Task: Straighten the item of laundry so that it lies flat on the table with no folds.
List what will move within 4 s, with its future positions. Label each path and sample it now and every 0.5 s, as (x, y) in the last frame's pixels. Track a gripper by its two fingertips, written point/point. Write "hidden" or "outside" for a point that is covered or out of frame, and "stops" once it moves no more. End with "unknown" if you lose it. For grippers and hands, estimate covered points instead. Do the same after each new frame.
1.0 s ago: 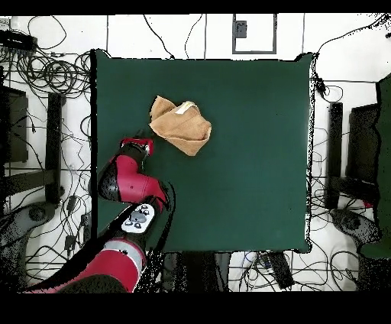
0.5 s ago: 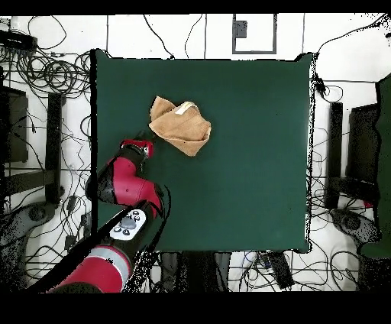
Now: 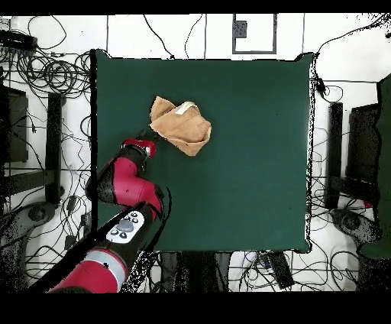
gripper: (147, 130)/(158, 131) (154, 127)/(164, 129) (161, 127)/(171, 129) (162, 127)/(173, 128) (163, 127)/(173, 128) (171, 126)/(182, 128) (166, 128)/(176, 129) (167, 131)/(177, 133) (168, 134)/(178, 135)

